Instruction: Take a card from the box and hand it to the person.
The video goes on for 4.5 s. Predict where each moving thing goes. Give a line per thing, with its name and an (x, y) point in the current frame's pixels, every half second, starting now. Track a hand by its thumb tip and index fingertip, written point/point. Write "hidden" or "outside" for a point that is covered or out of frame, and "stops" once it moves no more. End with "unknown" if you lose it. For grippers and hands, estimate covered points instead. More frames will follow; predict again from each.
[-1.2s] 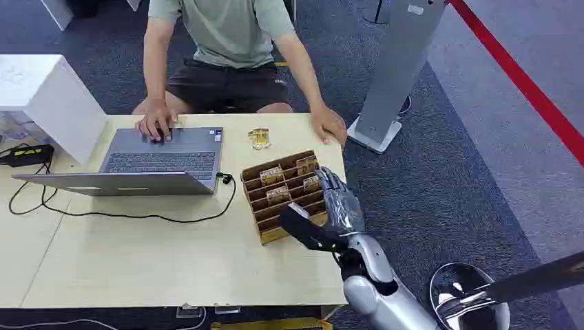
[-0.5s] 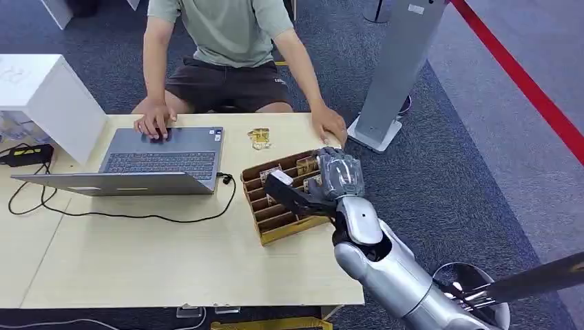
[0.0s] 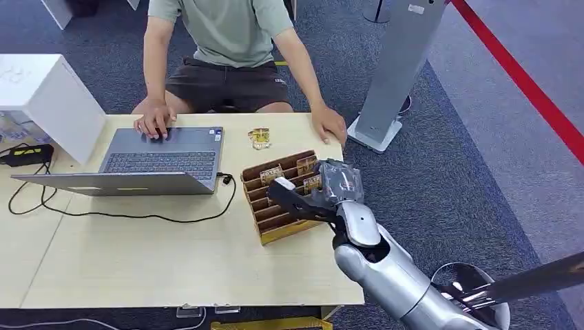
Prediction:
five-fingered robot hand: (312, 191)/(316, 166) (308, 191)/(311, 169) (308, 189)/(311, 174) (308, 187)/(310, 176) (304, 174)/(306, 162) (297, 153)/(298, 139) (267, 97)/(268, 80) (278, 125)/(278, 105) (301, 144)/(302, 101) (300, 141)/(296, 95)
human hand on the right: (327, 141)/(342, 145) (328, 142)/(343, 145) (328, 142)/(343, 145) (327, 142)/(345, 146) (309, 134)/(334, 139) (280, 120)/(312, 125) (253, 106)/(270, 111) (266, 126)/(283, 123) (284, 127)/(305, 120) (259, 132)/(276, 135)

